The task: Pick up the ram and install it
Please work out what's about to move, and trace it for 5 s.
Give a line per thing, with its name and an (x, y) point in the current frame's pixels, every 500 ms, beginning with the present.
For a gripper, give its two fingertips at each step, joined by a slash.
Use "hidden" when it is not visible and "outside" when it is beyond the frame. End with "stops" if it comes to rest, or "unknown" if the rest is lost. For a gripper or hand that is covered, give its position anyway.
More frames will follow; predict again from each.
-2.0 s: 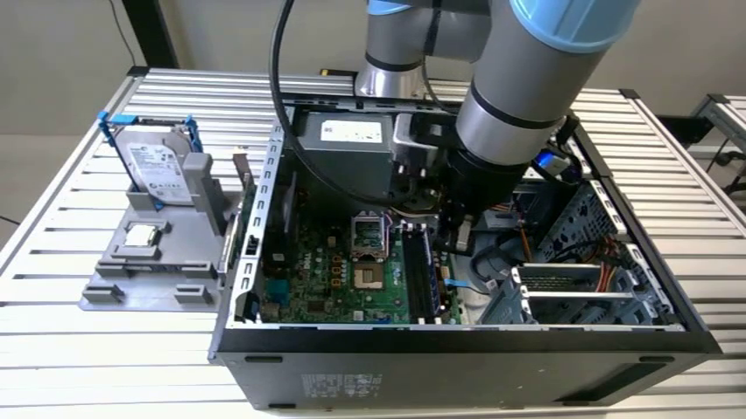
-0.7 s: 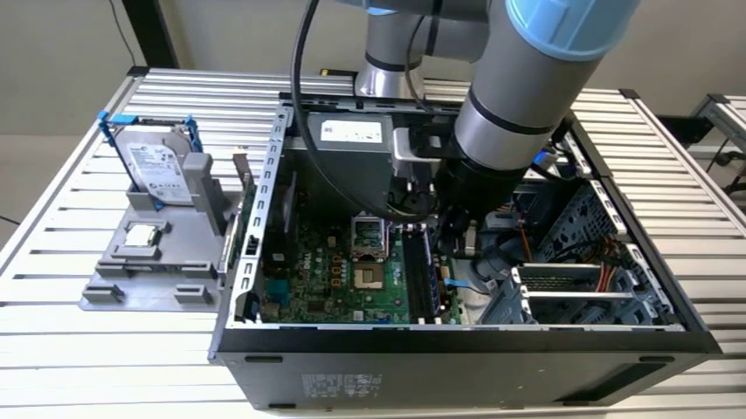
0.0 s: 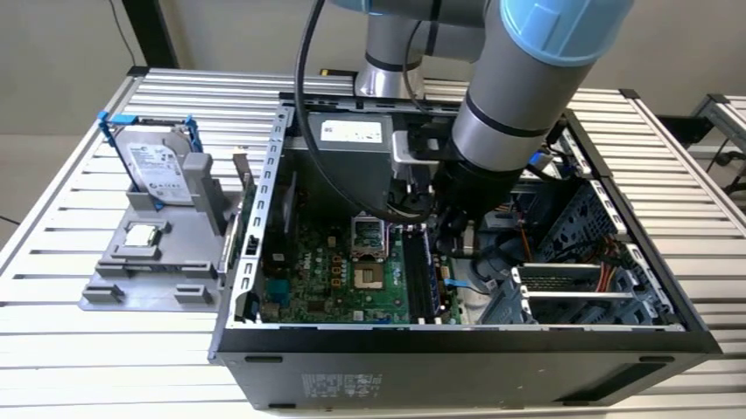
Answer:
gripper: (437, 249)/(437, 249) (436, 252)/(436, 252) (435, 256)/(435, 256) (433, 260)/(433, 260) (433, 262)/(433, 262) (436, 254)/(436, 254) (438, 245)/(438, 245) (441, 236)/(441, 236) (444, 227)/(444, 227) (448, 216)/(448, 216) (452, 204)/(452, 204)

